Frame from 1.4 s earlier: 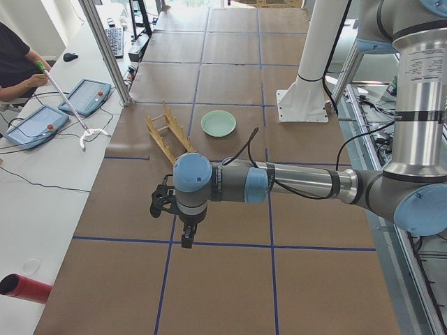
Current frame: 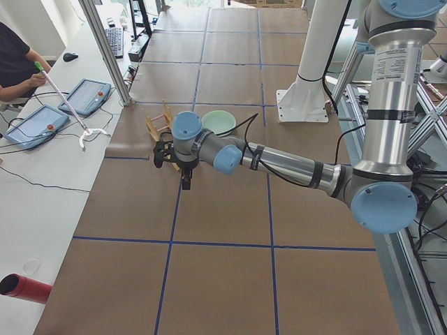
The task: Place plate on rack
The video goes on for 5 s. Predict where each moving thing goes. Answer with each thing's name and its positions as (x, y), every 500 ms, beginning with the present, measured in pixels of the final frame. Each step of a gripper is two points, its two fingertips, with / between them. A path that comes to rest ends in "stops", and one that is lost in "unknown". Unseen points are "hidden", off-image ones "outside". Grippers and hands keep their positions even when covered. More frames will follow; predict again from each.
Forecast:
light green plate: (218, 124) (218, 124) (218, 124) (218, 124) (216, 124) (214, 124) (204, 116) (186, 102) (169, 87) (158, 85) (151, 95)
robot's left gripper: (187, 187)/(189, 166) (199, 138)/(197, 121) (211, 117)/(208, 106) (217, 112)/(214, 103) (213, 115)/(211, 108) (211, 116)/(210, 113) (206, 107)/(206, 107) (192, 77)/(191, 77) (168, 58)/(168, 58) (152, 67)/(152, 66) (149, 75)/(149, 74)

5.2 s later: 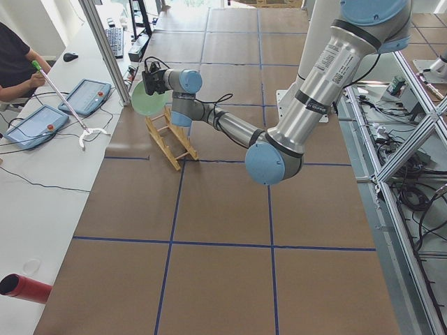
light green plate: (149, 98) (152, 103) (156, 108) stops
robot's left gripper: (149, 78)/(149, 78) (153, 85)/(153, 85) (156, 90)/(156, 90) (156, 93)/(156, 91) (155, 99)/(153, 83) (153, 148)/(154, 128) (168, 219)/(175, 197) (189, 256)/(192, 230) (189, 251)/(194, 224) (189, 249)/(194, 223) (193, 248)/(198, 222)

